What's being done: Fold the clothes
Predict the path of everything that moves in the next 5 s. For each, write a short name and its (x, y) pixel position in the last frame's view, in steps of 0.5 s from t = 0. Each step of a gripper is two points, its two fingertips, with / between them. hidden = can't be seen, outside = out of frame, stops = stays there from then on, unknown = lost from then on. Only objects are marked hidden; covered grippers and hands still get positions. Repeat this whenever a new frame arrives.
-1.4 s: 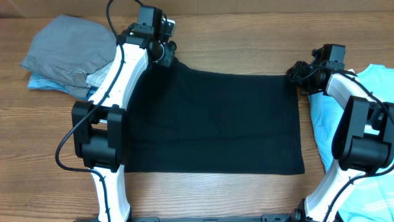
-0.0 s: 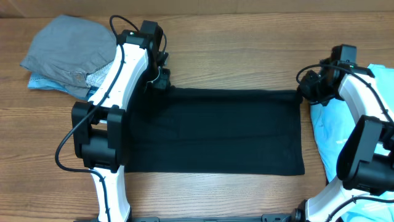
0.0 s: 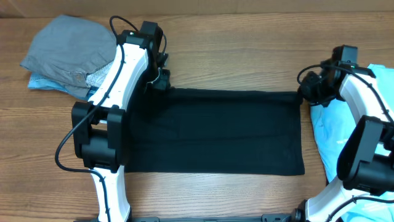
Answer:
black shirt: (211, 131) (211, 135) (211, 138) (211, 141) (211, 142) (211, 142) stops
robot's left gripper: (155, 92)/(156, 92) (153, 108)/(153, 108) (154, 118)/(154, 118) (149, 132)/(149, 132) (138, 137)/(156, 140) (143, 111)/(164, 115) (150, 127)/(166, 132) (150, 141)/(150, 141) (124, 149)/(149, 149) (153, 133)/(173, 135) (154, 154)/(155, 154)
robot's right gripper: (300, 95)/(300, 95) (299, 114)/(299, 114) (302, 128)/(302, 128) (304, 135)/(305, 135) (301, 132)/(312, 138) (303, 108)/(314, 116) (301, 105)/(312, 114) stops

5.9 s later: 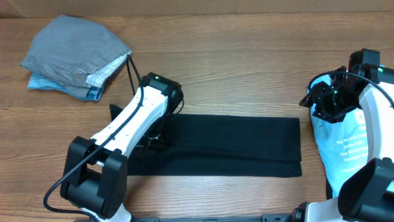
black shirt: (207, 145) (206, 145) (205, 145) (205, 145) (204, 145) (203, 145) (201, 145) (199, 146) (196, 146) (194, 144) (192, 143)
robot's left gripper: (135, 155)/(137, 155) (138, 147)/(149, 148) (138, 141)/(138, 141) (131, 144)/(138, 143) (133, 152)/(142, 151) (133, 146)/(133, 146) (129, 158)/(129, 158) (131, 173)/(145, 169) (110, 138)/(128, 131) (110, 126)/(127, 120) (135, 125)/(135, 125)

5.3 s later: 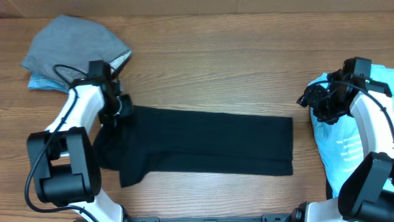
black shirt: (190, 142) (188, 141) (188, 141) (188, 141) (188, 139) (187, 138) (185, 135) stops
robot's left gripper: (126, 118)/(127, 117) (125, 118)/(132, 115) (127, 119)/(134, 116) (131, 118)/(138, 114) (126, 108)/(126, 108) (119, 118)/(134, 114) (125, 114)/(125, 114) (113, 115)/(125, 108) (114, 118)/(128, 111) stops
robot's right gripper: (298, 103)/(314, 114) (292, 113)/(306, 122) (278, 123)/(285, 128) (281, 126)/(283, 128) (281, 126)/(283, 127) (281, 126)/(283, 127) (281, 126)/(283, 127) (281, 126)/(284, 128) (277, 125)/(286, 131) (278, 126)/(286, 131) (292, 124)/(300, 129)

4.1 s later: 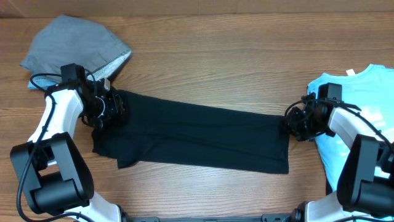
robot's left gripper: (114, 118)/(128, 112) (114, 118)/(127, 112) (114, 118)/(127, 112) (114, 118)/(128, 112) (119, 116)/(125, 113) (119, 103)/(119, 103) (108, 104)/(123, 98) (113, 108)/(120, 105) (122, 95)/(122, 95) (108, 113)/(108, 113) (111, 120)/(116, 118)
robot's right gripper: (279, 127)/(285, 131) (276, 123)/(287, 131) (295, 126)/(297, 128) (289, 137)/(289, 137) (285, 141)/(285, 141) (286, 142)/(286, 142) (286, 142)/(286, 142) (285, 146)/(287, 148) (290, 126)/(294, 129) (283, 136)/(287, 140) (278, 136)/(289, 146)

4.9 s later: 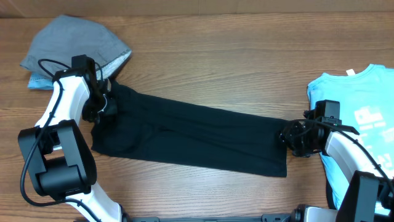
black shirt: (183, 131) (184, 132) (185, 132) (194, 130) (208, 125) (206, 124) (200, 124) (194, 125) stops
robot's left gripper: (110, 119)/(112, 118) (112, 108)/(123, 105) (105, 82)/(117, 79) (106, 84)/(117, 80) (106, 84)/(117, 81) (106, 85)/(117, 81) (106, 86)/(118, 82) (106, 86)/(118, 82) (104, 99)/(119, 94) (107, 119)/(127, 112) (119, 124)/(140, 117)
robot's right gripper: (277, 135)/(287, 144) (281, 144)/(291, 154) (270, 144)/(276, 151) (283, 140)/(284, 141) (302, 110)/(303, 110) (253, 110)/(253, 111) (218, 119)/(220, 120) (208, 117)/(218, 120) (227, 119)/(227, 120) (201, 135)/(202, 135) (232, 118)/(233, 118)

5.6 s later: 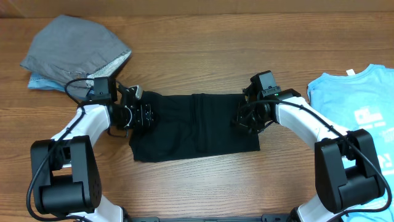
black shirt: (191, 125) (176, 125) (160, 125) (162, 125) (167, 125) stops
robot's left gripper: (141, 122)/(158, 119) (151, 127)/(151, 127) (126, 120)/(126, 120) (154, 100)/(154, 100) (175, 119)/(190, 118) (149, 102)/(153, 102) (158, 125)/(158, 125) (146, 125)/(148, 125) (137, 110)/(143, 109) (143, 114)/(149, 113) (143, 113)/(150, 112)
robot's right gripper: (232, 124)/(233, 124) (232, 124)/(233, 124) (233, 126)/(234, 126) (233, 126)/(234, 126) (233, 126)/(234, 127) (226, 123)/(230, 124) (225, 122)/(229, 123) (213, 111)/(219, 111) (179, 113)/(189, 110) (173, 98)/(181, 97) (166, 103)/(174, 104)

